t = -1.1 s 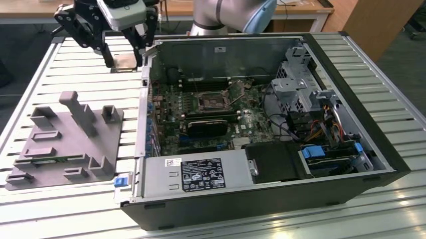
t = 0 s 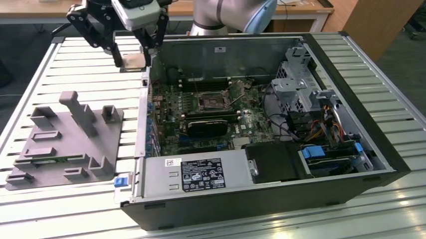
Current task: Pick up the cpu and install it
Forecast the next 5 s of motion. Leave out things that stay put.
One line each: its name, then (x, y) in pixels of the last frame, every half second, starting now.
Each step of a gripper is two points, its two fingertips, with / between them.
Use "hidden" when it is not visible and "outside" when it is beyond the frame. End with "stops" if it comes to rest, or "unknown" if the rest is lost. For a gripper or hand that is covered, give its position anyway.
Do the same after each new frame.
square silver CPU: (133, 62) (137, 62) (142, 62) (146, 62) (148, 62) (151, 62) (153, 62) (156, 62) (159, 62) (162, 61) (164, 61)
gripper: (148, 74)/(124, 75) (151, 73)/(127, 75) (154, 73)/(129, 74) (160, 73)/(136, 74) (163, 73)/(138, 74) (165, 73)/(141, 74) (168, 72)/(144, 73) (170, 72)/(146, 73) (173, 72)/(149, 73) (175, 72)/(151, 73) (177, 72)/(154, 73)

